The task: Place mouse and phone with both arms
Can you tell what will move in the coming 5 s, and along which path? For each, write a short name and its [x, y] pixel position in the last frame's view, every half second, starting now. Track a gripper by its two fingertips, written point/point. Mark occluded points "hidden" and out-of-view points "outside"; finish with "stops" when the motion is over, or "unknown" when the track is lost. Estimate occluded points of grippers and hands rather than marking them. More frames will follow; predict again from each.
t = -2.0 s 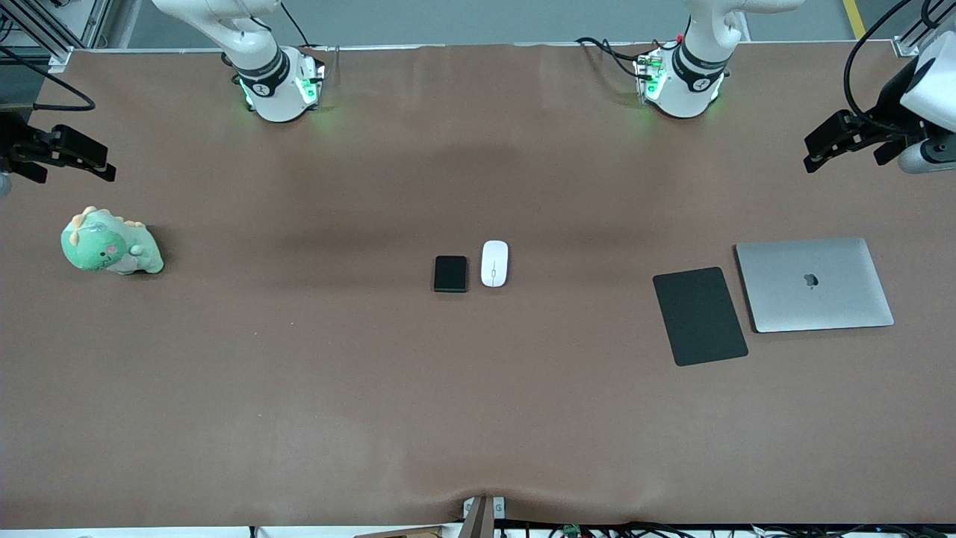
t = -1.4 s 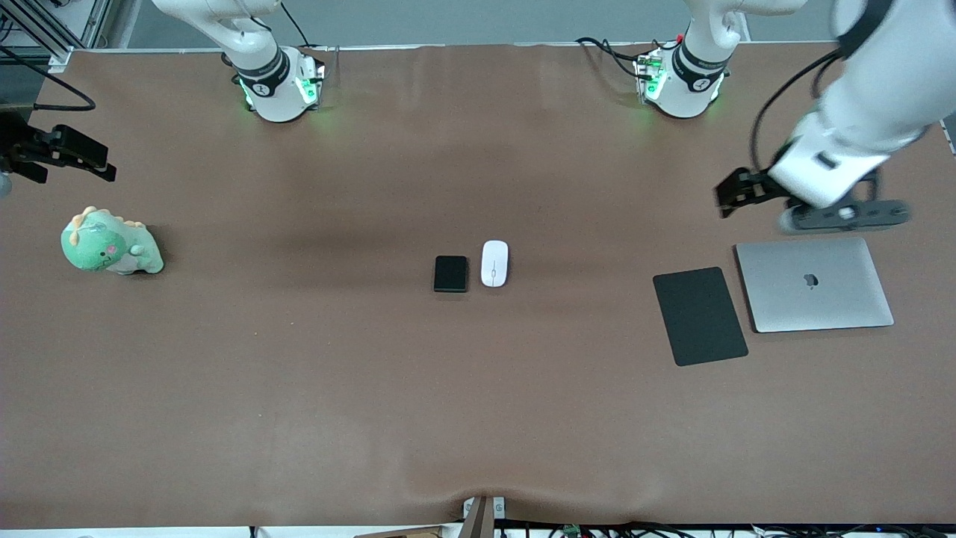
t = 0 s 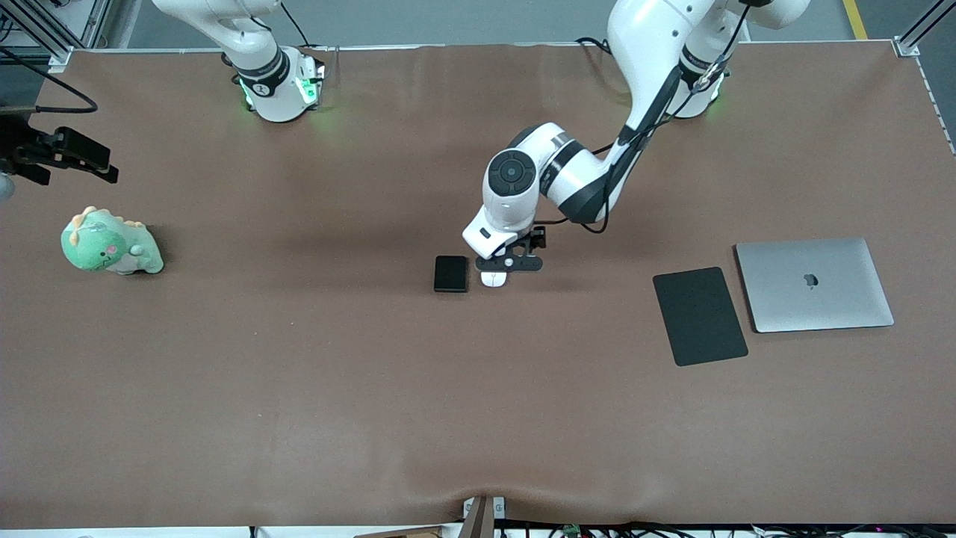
white computer mouse: [494, 263] [494, 263] [494, 263] [494, 264] [537, 277] [593, 292] [663, 305] [705, 316] stops
robot's left gripper: [487, 249]/[527, 249] [475, 254]/[513, 254] [474, 255]/[510, 256] [481, 258]/[508, 259] [486, 266]/[510, 267] [571, 287]/[599, 285] [652, 303]/[679, 298] [690, 310]/[716, 306] [694, 319]/[719, 316] [691, 319]/[716, 317] [687, 321]/[726, 318]
robot's right gripper: [52, 180]/[115, 178] [70, 197]/[130, 195] [85, 214]/[143, 212] [115, 238]/[170, 234] [157, 253]/[209, 246] [199, 261]/[251, 256] [276, 262]/[327, 259] [325, 263]/[374, 259] [369, 268]/[414, 263] [401, 276]/[443, 272] [411, 276]/[451, 274]

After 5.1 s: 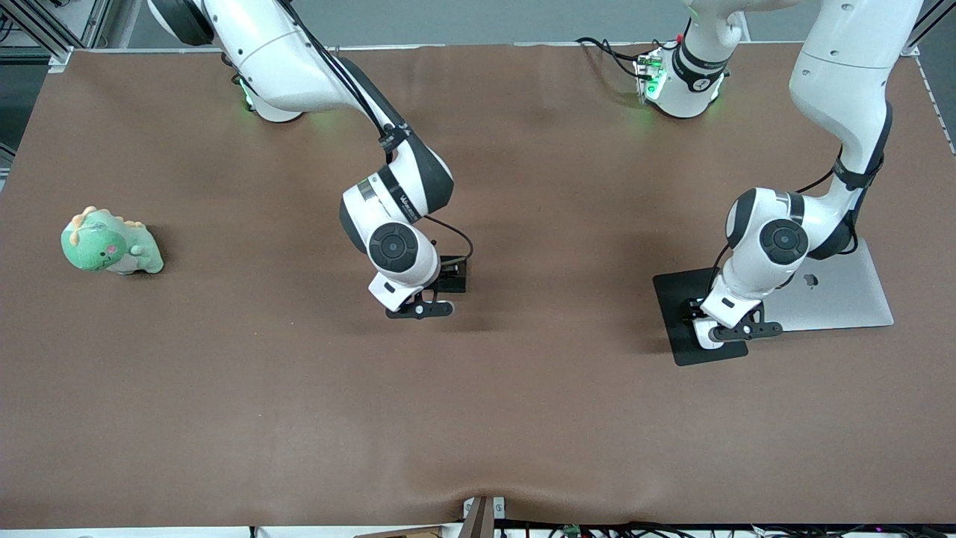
small black phone: [450, 273] [450, 273] [450, 273] [448, 274] [441, 277] [399, 287] [326, 291] [276, 285] [239, 275] [203, 266] [217, 257]
robot's left gripper: [688, 323]/[728, 320] [725, 316]/[773, 309] [769, 275]/[825, 262] [807, 230]/[870, 217] [827, 203]/[896, 193] [812, 197]/[878, 189] [838, 199]/[905, 191] [838, 201]/[904, 193] [832, 200]/[897, 194] stops
robot's right gripper: [412, 276]/[452, 274] [430, 274]/[469, 274] [432, 272]/[470, 272] [438, 272]/[468, 273] [430, 273]/[462, 275] [384, 280]/[417, 287] [313, 286]/[347, 295] [247, 280]/[279, 287] [217, 272]/[247, 277] [190, 264]/[219, 266] [203, 254]/[232, 256]

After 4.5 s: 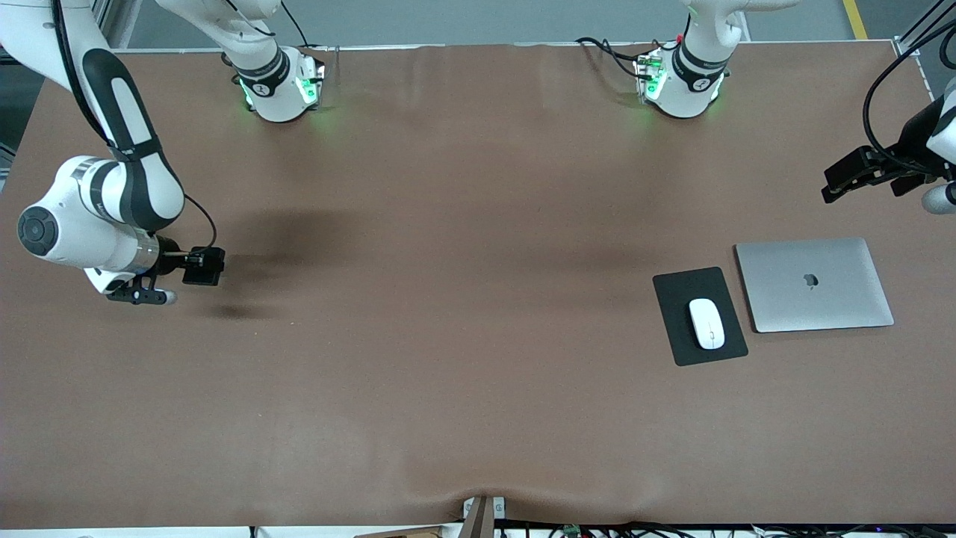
small black phone: [203, 266] [216, 257] [222, 252] stops
robot's right gripper: [190, 264]/[219, 266] [203, 255]/[232, 256] [207, 251]/[236, 251] [212, 248]/[240, 247] [203, 248]/[238, 247] [168, 276]/[206, 273] [131, 299]/[176, 295] [78, 304]/[131, 297] [59, 271]/[118, 259] [35, 206]/[98, 195] [63, 170]/[124, 165]

